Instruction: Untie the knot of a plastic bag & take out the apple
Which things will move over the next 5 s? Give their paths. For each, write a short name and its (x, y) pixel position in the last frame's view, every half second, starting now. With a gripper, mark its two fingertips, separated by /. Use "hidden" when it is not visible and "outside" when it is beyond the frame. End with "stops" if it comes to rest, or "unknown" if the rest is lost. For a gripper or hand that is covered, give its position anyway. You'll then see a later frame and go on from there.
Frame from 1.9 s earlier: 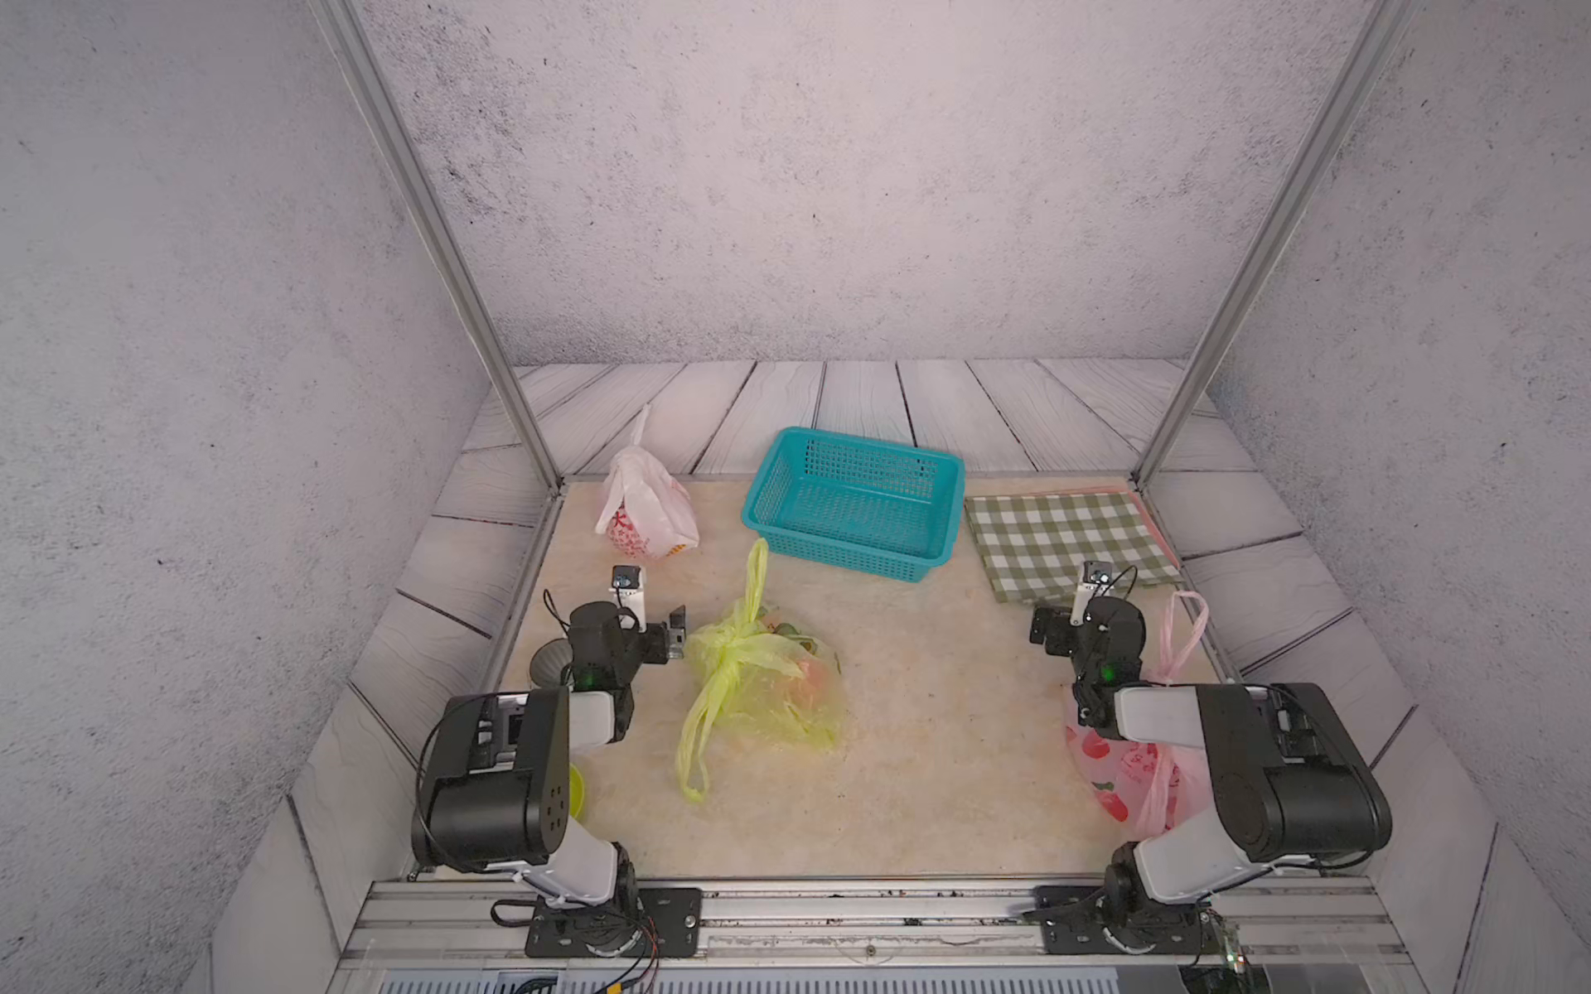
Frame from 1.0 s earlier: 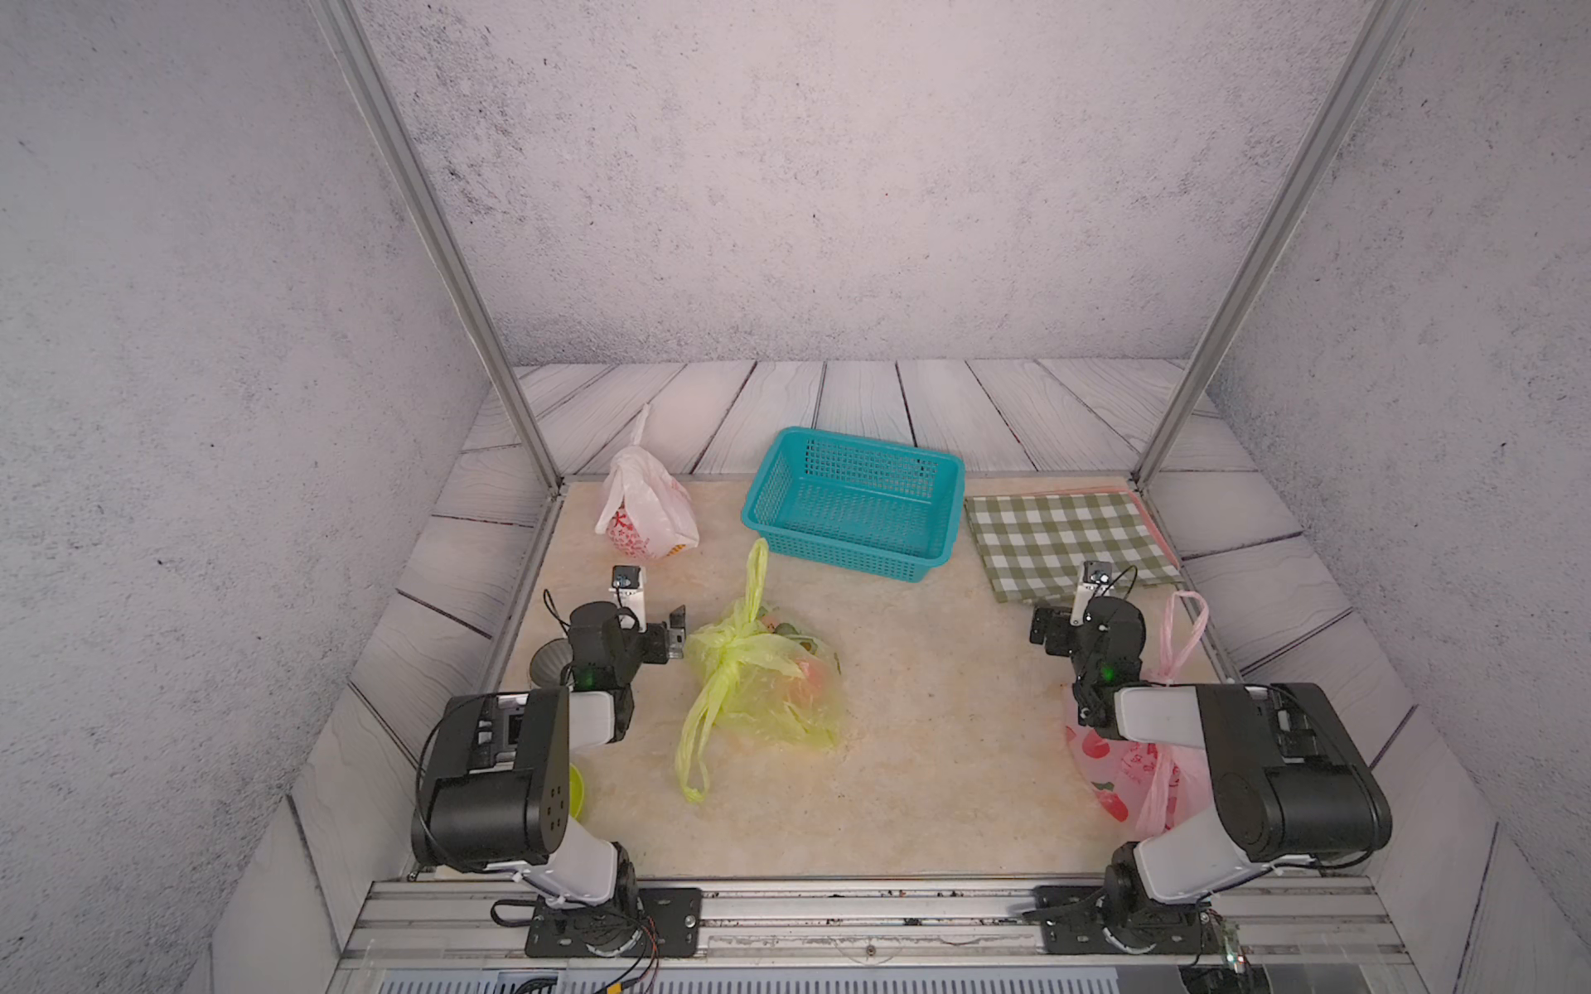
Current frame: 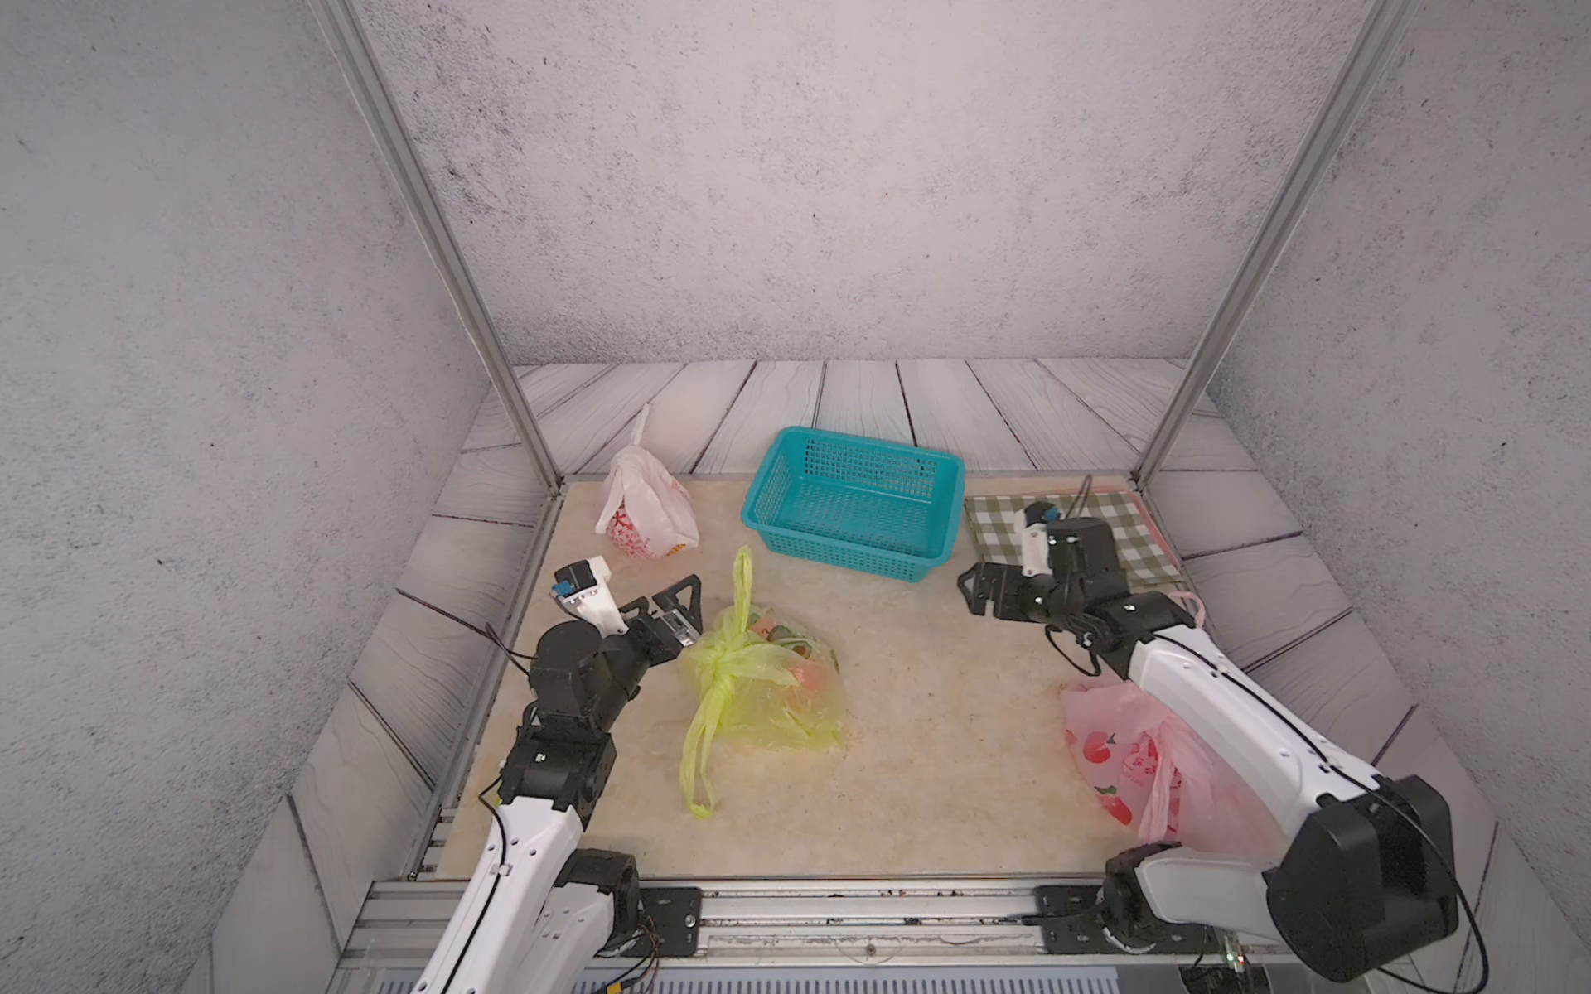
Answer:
yellow-green plastic bag with avocado print: (766, 681) (766, 681) (766, 681) (767, 684) (770, 688) (781, 699) (809, 724) (859, 755) (874, 736) (864, 743) (860, 749)
robot's left gripper: (647, 600)/(695, 579) (664, 624)/(715, 602) (669, 656)/(721, 631) (676, 662)/(728, 638) (675, 678)/(726, 650) (671, 682)/(722, 655) (696, 662)/(739, 648) (761, 670)/(795, 690) (785, 651)/(809, 697) (784, 657)/(805, 703) (823, 743)/(826, 793)
robot's right gripper: (957, 582)/(1013, 588) (873, 664)/(922, 657) (851, 666)/(898, 650) (790, 695)/(826, 652) (752, 704)/(781, 649) (758, 675)/(760, 671) (822, 691)/(822, 690) (883, 723)/(883, 722) (892, 695)/(892, 694) (875, 715)/(876, 714) (896, 745)/(896, 744)

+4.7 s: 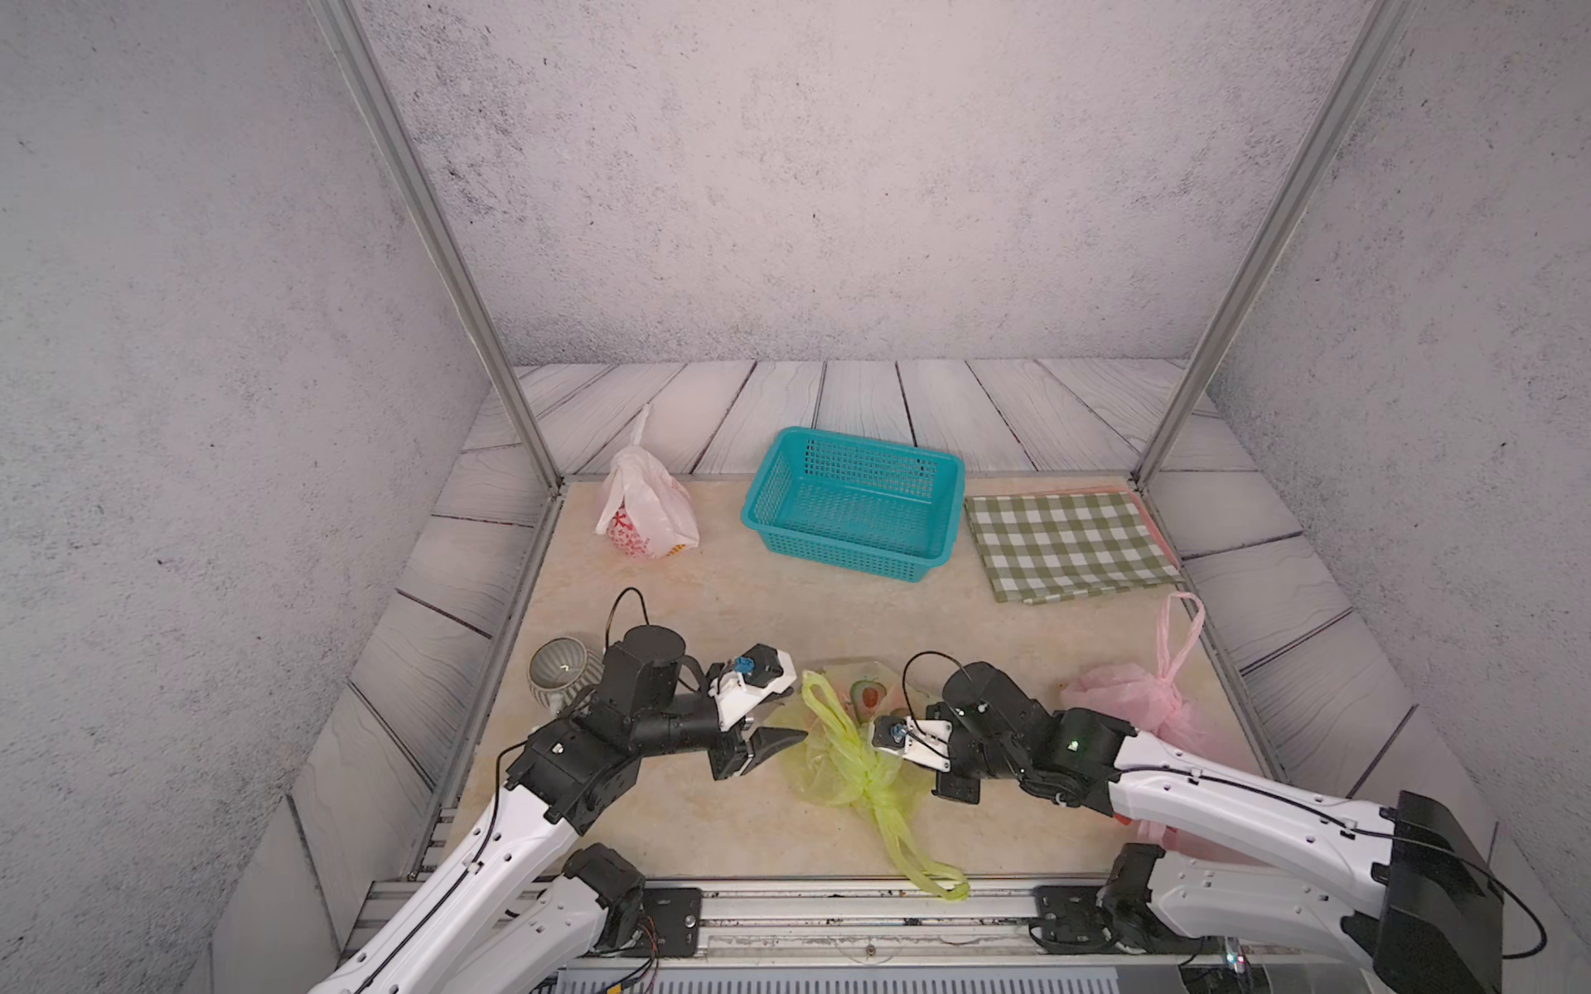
yellow-green plastic bag with avocado print: (860, 750) (860, 748) (860, 746) (862, 745) (863, 734) (866, 717) (860, 712) (851, 715) (845, 718) (839, 723) (833, 723)
robot's left gripper: (792, 693)/(806, 733) (834, 746)/(833, 799) (828, 723)/(830, 772) (833, 739)/(835, 782) (826, 745)/(826, 747) (787, 714)/(787, 715) (784, 716)/(784, 718) (786, 718)/(786, 720) (777, 725)/(778, 726) (765, 731)/(765, 733) (745, 737)/(746, 739)
robot's right gripper: (901, 755)/(901, 754) (888, 741)/(888, 740) (885, 741)/(885, 740) (880, 741)/(880, 739) (881, 728)/(881, 727) (922, 666)/(923, 665) (901, 722)/(916, 674) (869, 746)/(875, 694) (855, 755)/(856, 705) (852, 751)/(853, 703) (838, 750)/(840, 711)

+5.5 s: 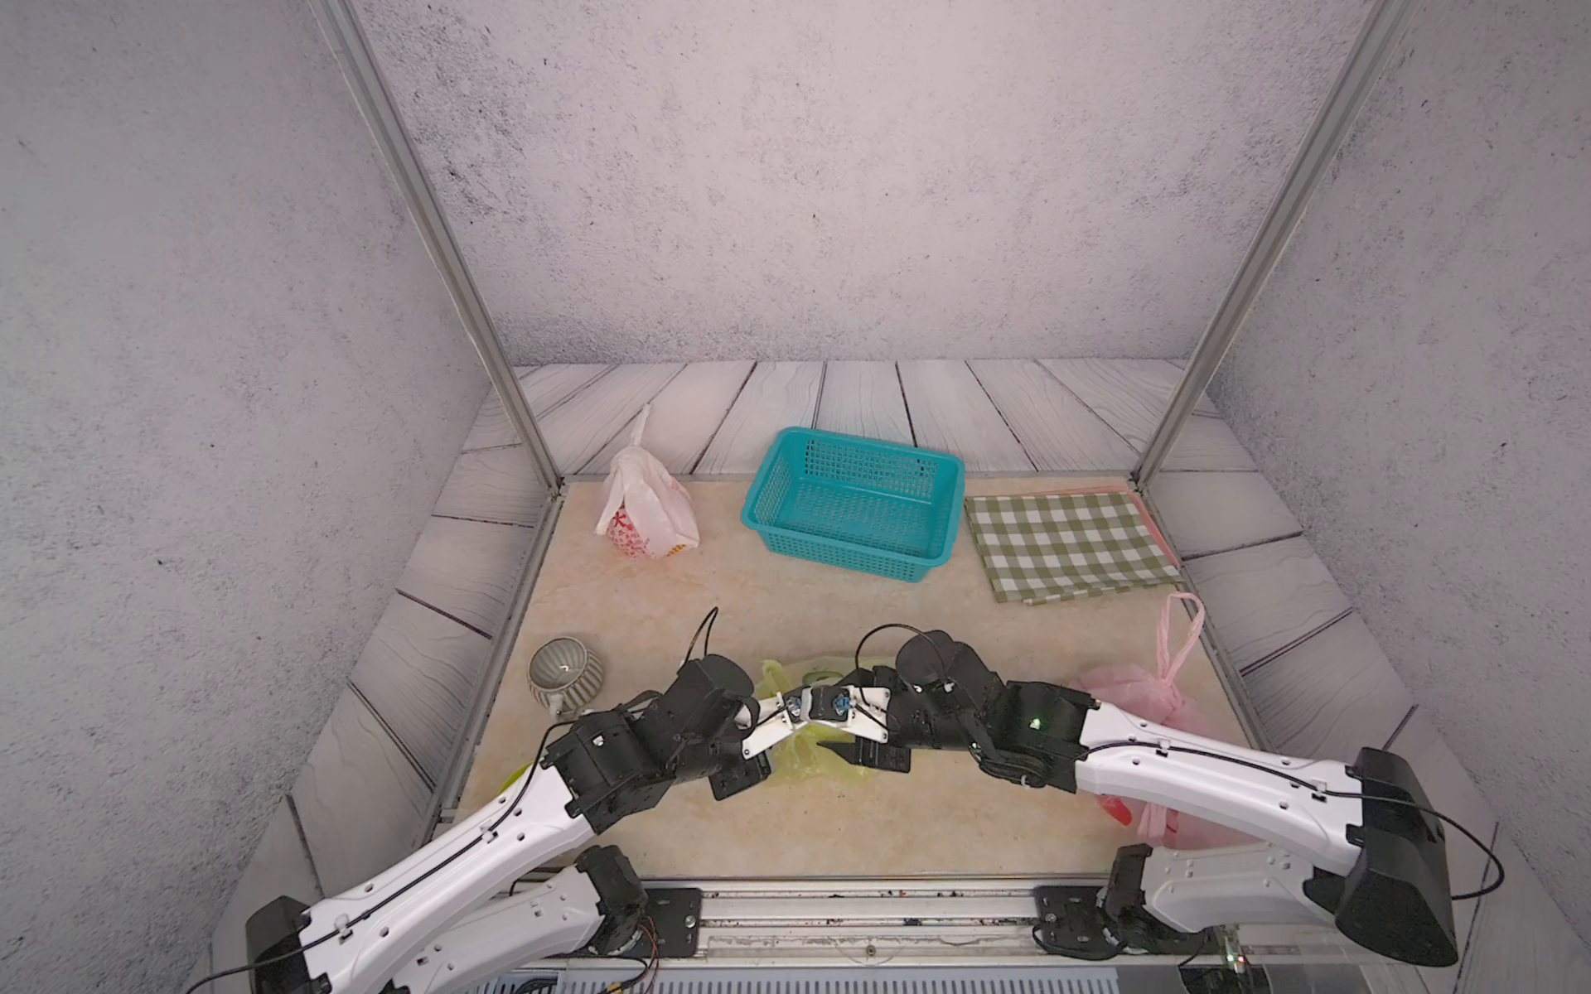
yellow-green plastic bag with avocado print: (828, 718) (833, 721) (839, 724) (843, 726) (843, 728) (875, 723) (864, 717) (850, 679) (826, 670) (799, 729) (788, 753)
robot's left gripper: (777, 735)/(777, 736) (787, 737)/(788, 739) (797, 741)/(797, 743) (802, 740)/(803, 742) (801, 738)/(801, 740) (807, 699)/(808, 700) (762, 669)/(763, 670) (735, 648)/(736, 649) (748, 574)/(752, 578) (730, 658)/(756, 685) (777, 715)/(791, 733)
robot's right gripper: (818, 745)/(822, 698) (823, 740)/(829, 687) (842, 742)/(850, 687) (854, 747)/(862, 694) (863, 731)/(864, 726) (889, 704)/(889, 701) (916, 694)/(919, 687) (948, 633)/(949, 631) (893, 553)/(895, 550) (909, 730)/(925, 687) (891, 751)/(906, 721)

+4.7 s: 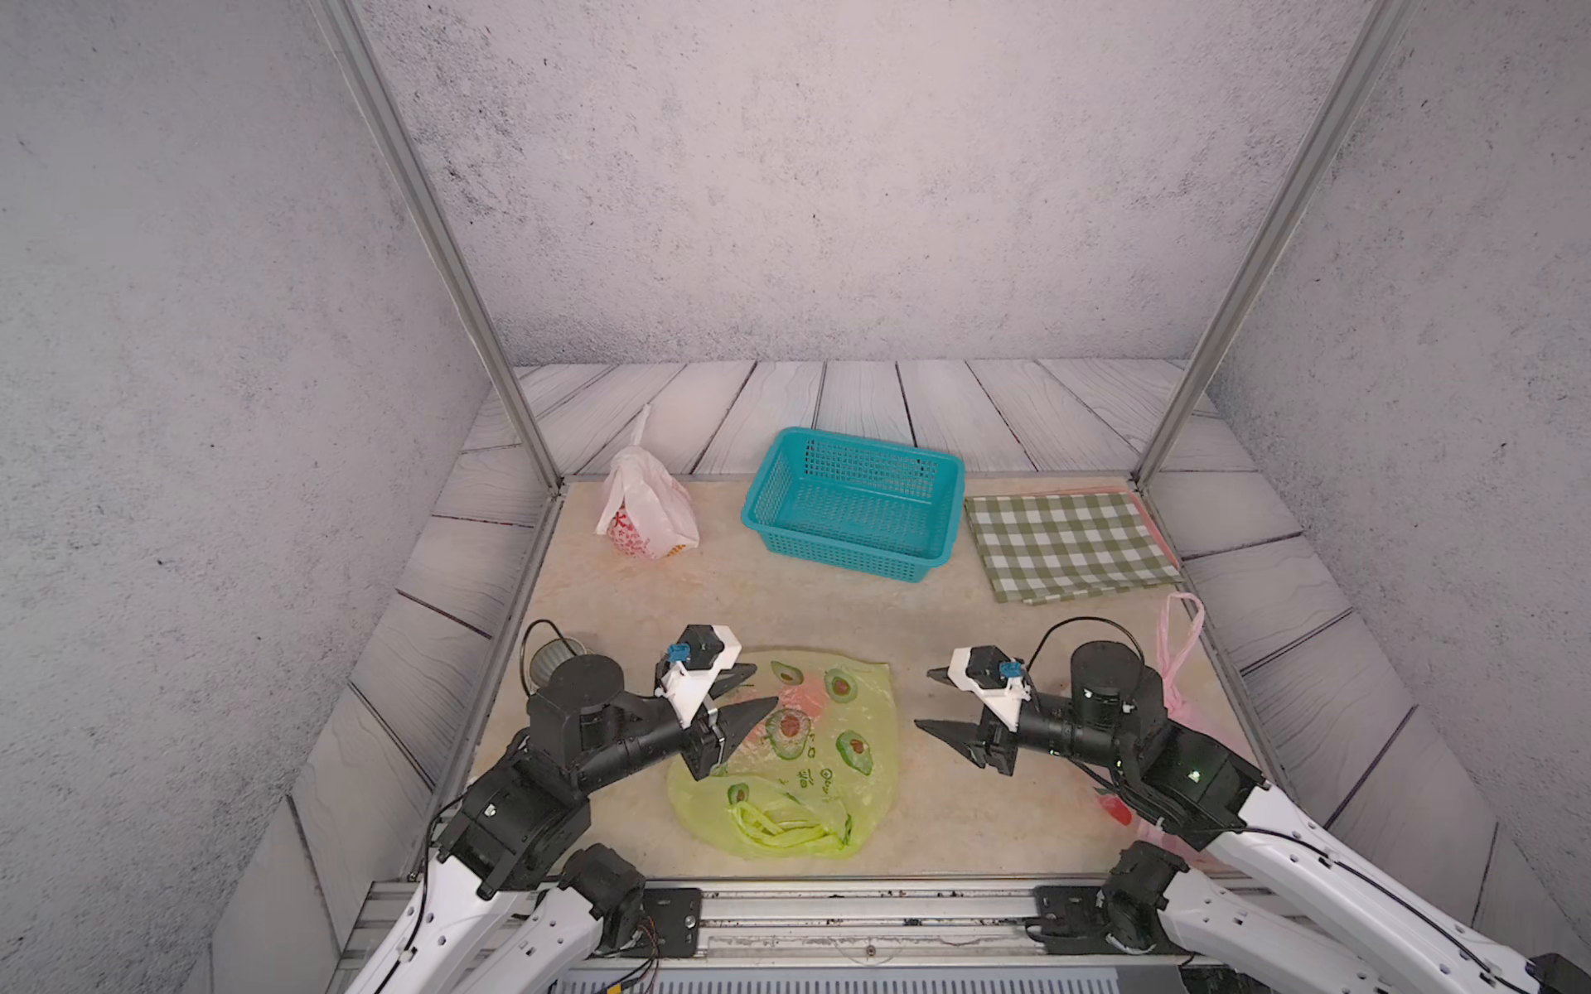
yellow-green plastic bag with avocado print: (788, 753) (788, 753) (788, 753) (800, 717) (810, 688) (823, 693) (850, 676) (863, 689) (875, 703) stops
robot's left gripper: (756, 669)/(777, 698) (782, 753)/(800, 771) (784, 775)/(805, 789) (772, 730)/(803, 752) (786, 689)/(823, 723) (785, 737)/(812, 768) (761, 750)/(794, 779) (781, 658)/(824, 691) (787, 676)/(826, 706) stops
robot's right gripper: (914, 723)/(926, 679) (878, 808)/(899, 781) (858, 805)/(881, 790) (864, 684)/(865, 684) (864, 713)/(865, 713) (887, 691)/(887, 691) (914, 637)/(919, 637) (947, 664)/(967, 657) (940, 822)/(962, 811) (904, 784)/(959, 797) (896, 778)/(953, 813)

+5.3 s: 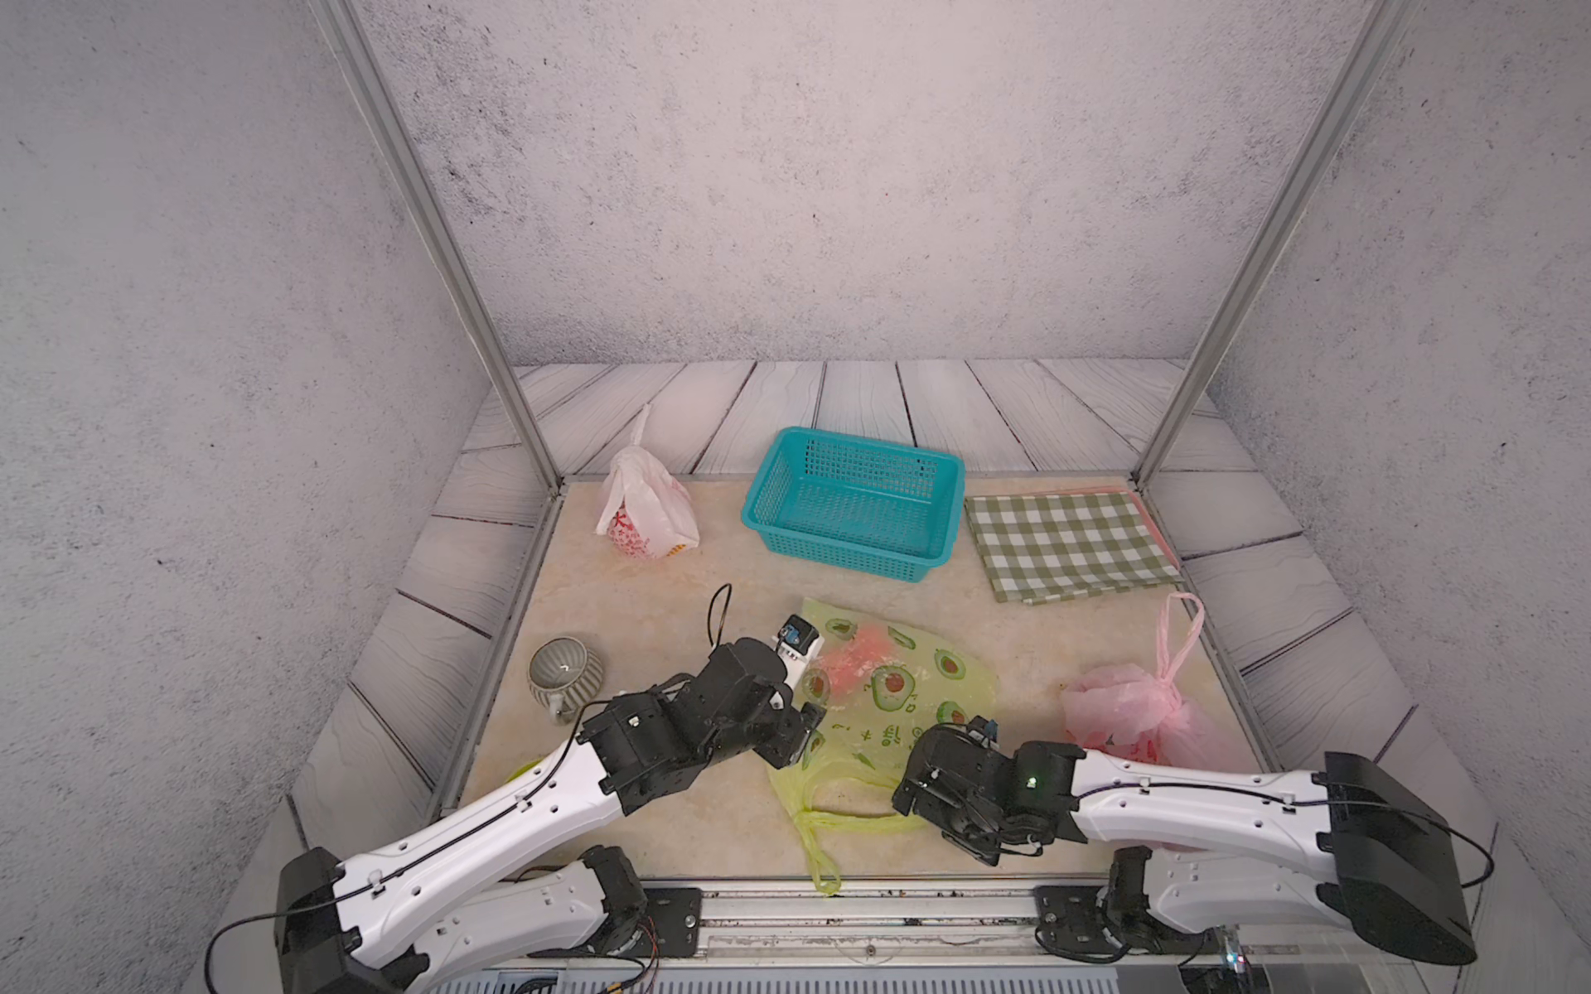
yellow-green plastic bag with avocado print: (878, 708) (870, 703) (870, 700) (863, 710) (861, 721) (867, 724) (869, 723) (847, 726) (814, 731) (808, 725) (820, 712)
robot's left gripper: (784, 685)/(822, 712) (788, 693)/(825, 720) (826, 697)/(853, 734) (842, 700)/(864, 749) (859, 690)/(866, 745) (850, 722)/(853, 776) (867, 717)/(867, 721) (790, 589)/(791, 590) (798, 655)/(800, 656) (850, 658)/(851, 659) (839, 683)/(840, 684)
robot's right gripper: (897, 797)/(954, 833) (898, 802)/(910, 808) (898, 766)/(901, 764) (911, 766)/(912, 766) (911, 778)/(911, 778) (935, 748)/(935, 748) (928, 759)/(929, 759) (931, 704)/(963, 683) (924, 723)/(952, 705) (885, 745)/(886, 745) (870, 706)/(871, 706)

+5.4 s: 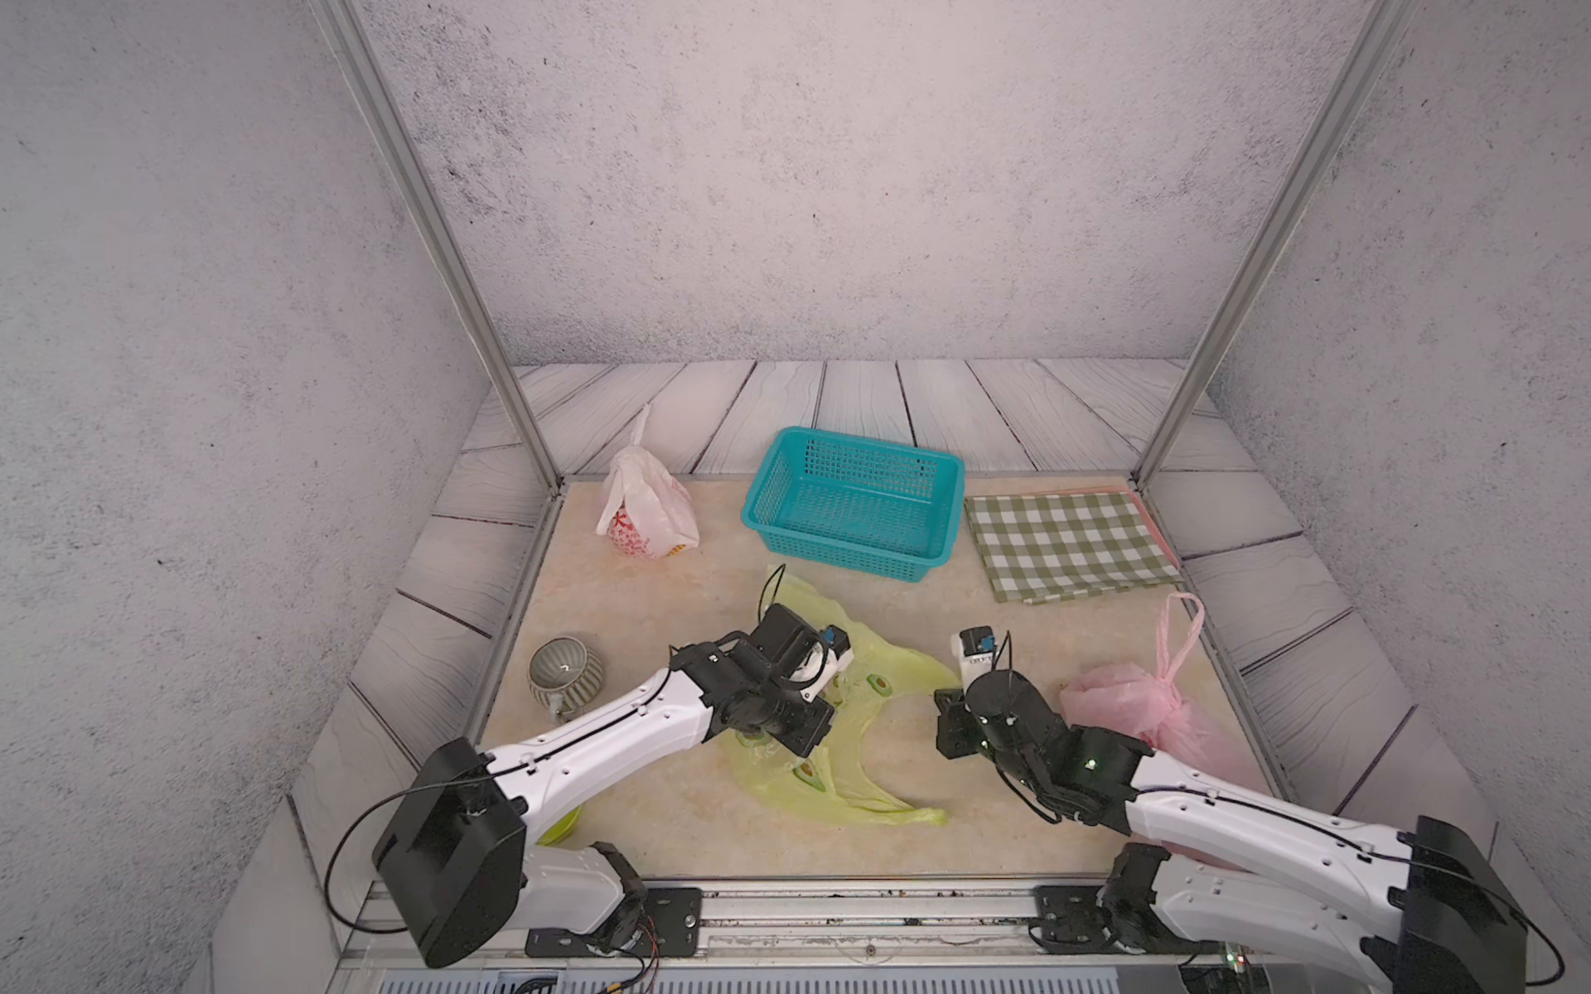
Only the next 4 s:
yellow-green plastic bag with avocado print: (830, 701) (837, 709) (838, 705) (838, 703) (838, 703) (834, 677) (831, 655) (832, 675) (833, 694)
robot's left gripper: (826, 729)/(827, 729) (836, 752)/(837, 752) (845, 744)/(846, 745) (854, 732)/(855, 733) (851, 736)/(852, 737) (827, 649)/(828, 649) (810, 615)/(811, 616) (803, 675)/(804, 676) (810, 688)/(812, 688)
robot's right gripper: (938, 695)/(939, 695) (936, 679)/(937, 678) (891, 770)/(891, 770) (877, 749)/(877, 749) (855, 747)/(855, 747) (866, 741)/(867, 740) (863, 735)/(864, 735) (874, 740)/(875, 740) (924, 739)/(931, 731)

